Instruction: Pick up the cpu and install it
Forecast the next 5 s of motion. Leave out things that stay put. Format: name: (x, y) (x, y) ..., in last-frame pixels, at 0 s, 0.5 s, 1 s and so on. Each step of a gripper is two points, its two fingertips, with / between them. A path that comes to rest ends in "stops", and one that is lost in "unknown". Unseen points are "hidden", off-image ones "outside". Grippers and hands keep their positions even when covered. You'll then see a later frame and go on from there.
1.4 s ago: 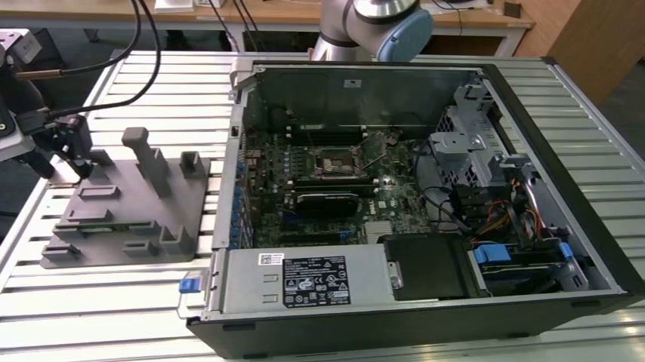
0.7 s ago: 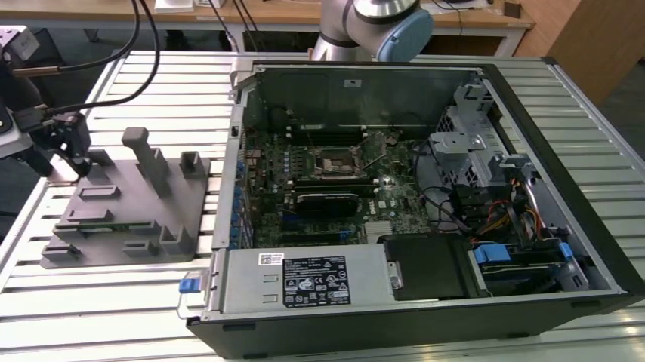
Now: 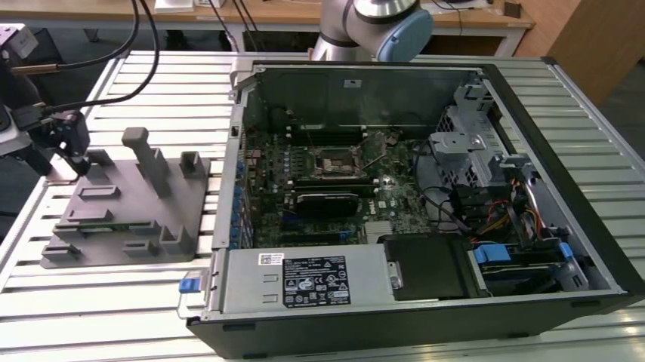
silver CPU chip: (61, 172) (60, 171) (59, 171) (58, 169) (57, 168) (56, 167) (54, 166) (52, 165) (51, 163) (49, 161) (47, 158)
gripper: (88, 191)/(58, 193) (88, 191)/(57, 192) (87, 190)/(57, 192) (86, 189)/(56, 191) (86, 188)/(55, 190) (84, 187)/(53, 188) (83, 185)/(52, 187) (82, 184)/(50, 186) (80, 182)/(49, 184) (78, 180)/(47, 182) (76, 178)/(45, 180)

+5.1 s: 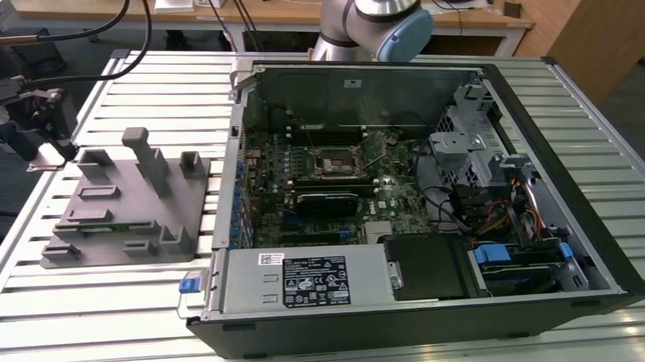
silver CPU chip: (46, 158) (43, 155) (39, 150) (34, 144) (25, 134) (13, 119) (5, 103) (0, 86) stops
gripper: (76, 178)/(44, 180) (74, 176)/(42, 177) (71, 172)/(38, 173) (65, 165)/(31, 167) (57, 156)/(22, 157) (47, 143)/(11, 145) (36, 130)/outside (23, 116)/outside (21, 112)/outside (27, 112)/outside (35, 111)/outside

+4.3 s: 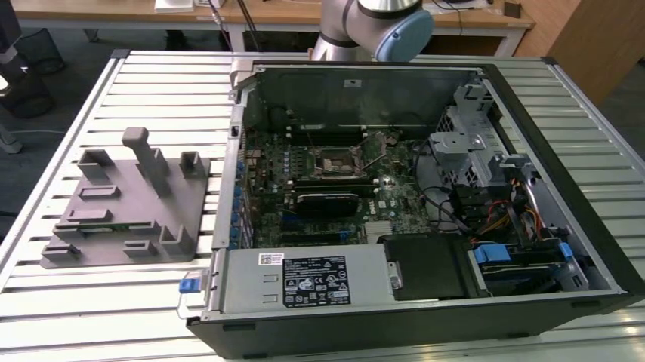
silver CPU chip: (0, 83) (2, 83) (5, 82) (9, 82) (13, 82) (16, 81) (19, 81) (21, 82) stops
gripper: (23, 112)/outside (32, 112)/outside (39, 111)/outside (43, 111)/(4, 113) (47, 111)/(7, 113) (50, 111)/(11, 112) (52, 111)/(13, 112) (54, 111)/(14, 112) stops

